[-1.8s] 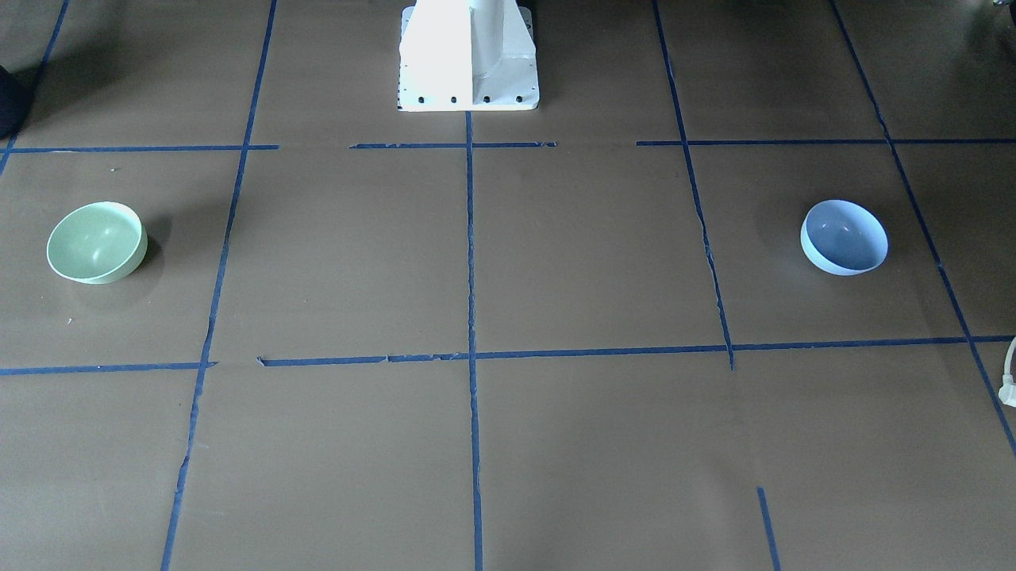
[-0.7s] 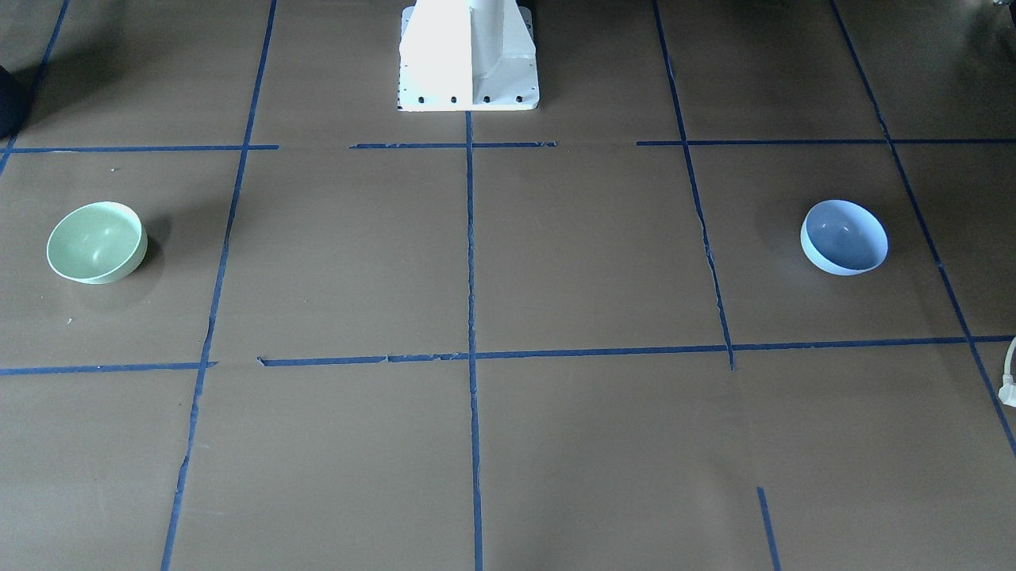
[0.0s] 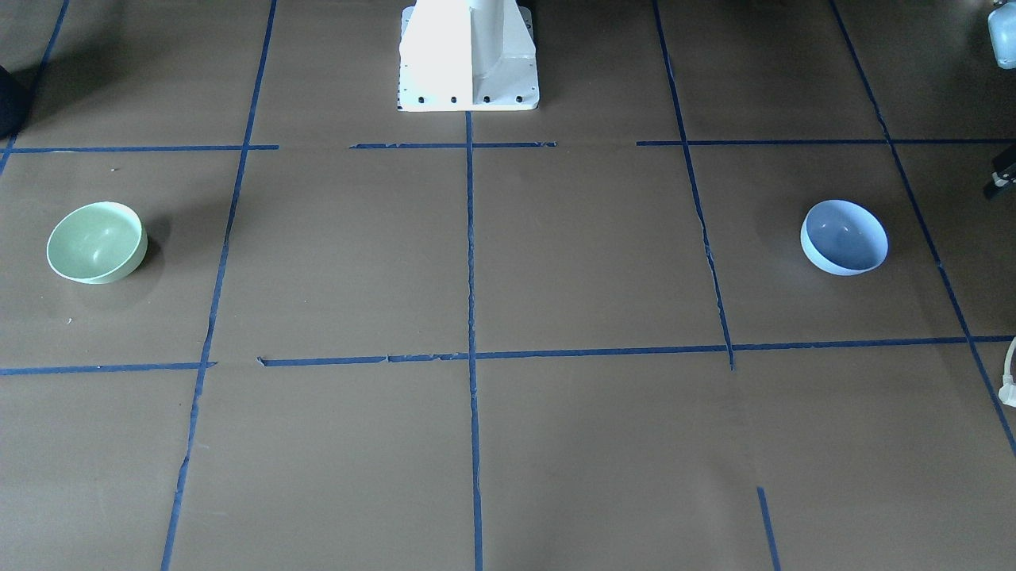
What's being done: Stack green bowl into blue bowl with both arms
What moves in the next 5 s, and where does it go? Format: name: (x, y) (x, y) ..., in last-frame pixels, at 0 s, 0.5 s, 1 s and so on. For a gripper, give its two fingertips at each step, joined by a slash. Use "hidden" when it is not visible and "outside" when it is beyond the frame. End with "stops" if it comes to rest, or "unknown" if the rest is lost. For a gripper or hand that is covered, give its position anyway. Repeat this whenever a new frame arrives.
blue bowl: (843, 238) (843, 238) (843, 238) (834, 242) (743, 249) (615, 255) (529, 258) (490, 256) (471, 256) stops
robot's left gripper: outside/(988, 196) (948, 245)/(898, 240) (899, 253)/(854, 250) (871, 254)/(862, 253) (834, 249)/(832, 249) (686, 264)/(684, 265) (533, 252)/(530, 252) (508, 252)/(506, 253) (521, 245)/(492, 252) (618, 230)/(563, 231) (883, 225)/(820, 213)

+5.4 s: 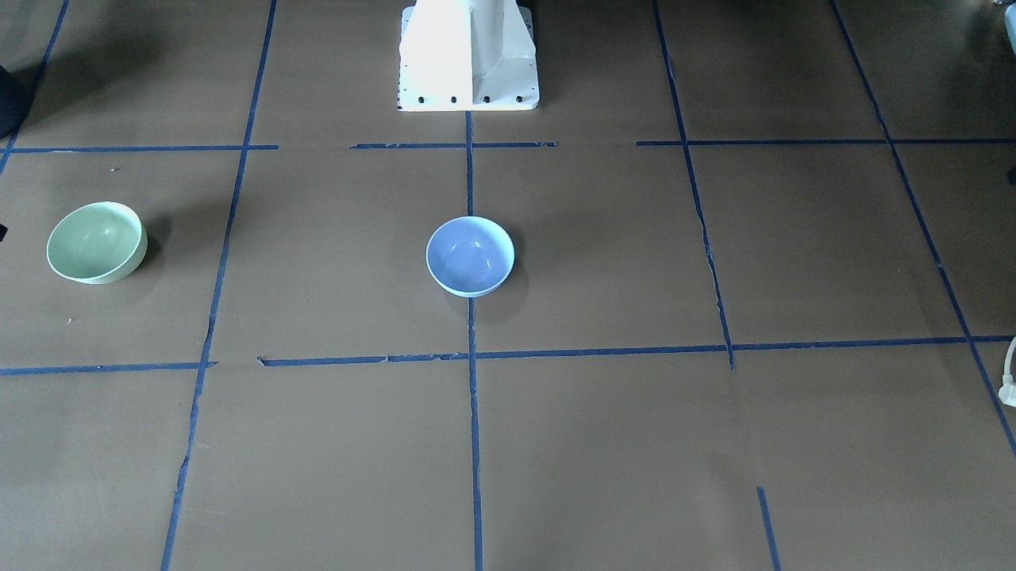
green bowl: (97, 243) (97, 243) (97, 243) (98, 243) (102, 242) (108, 241) (198, 237) (325, 232) (452, 227) (458, 234) (463, 241)
robot's left gripper: outside/(1006, 181) outside stops
robot's right gripper: (2, 236)/outside (52, 227)/outside (90, 235)/(37, 237) (77, 237)/(29, 241) (76, 249)/(52, 251) (79, 246)/(77, 246) (169, 248)/(167, 248) (349, 233)/(347, 233) (416, 220)/(414, 219) (424, 226)/(422, 226) (428, 231)/(426, 231)

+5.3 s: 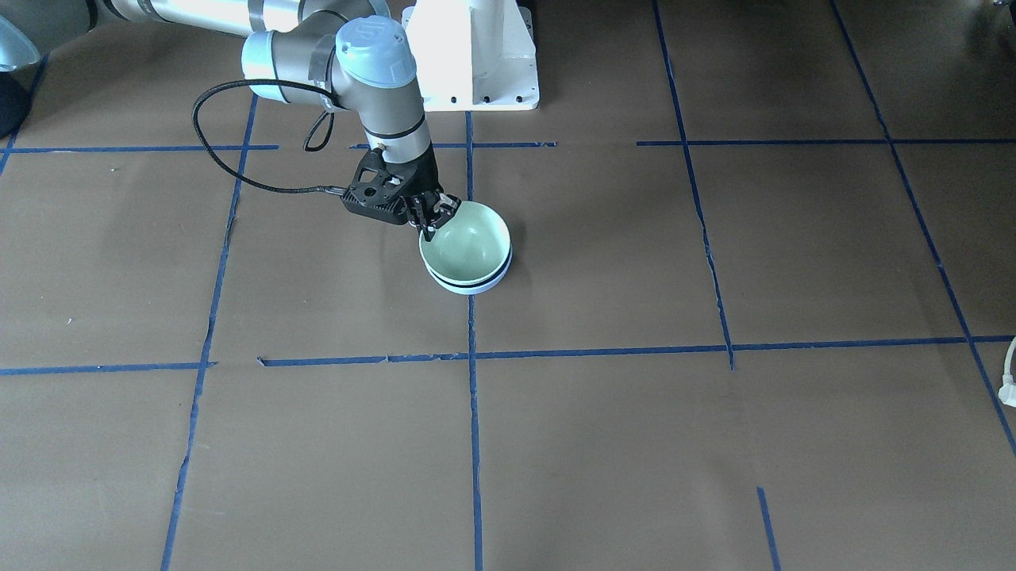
robot's right gripper: (428, 233)/(426, 233) (428, 234)/(426, 233) (438, 235)/(419, 230) (402, 257)/(346, 246) (127, 272)/(46, 278) outside outside outside outside stops

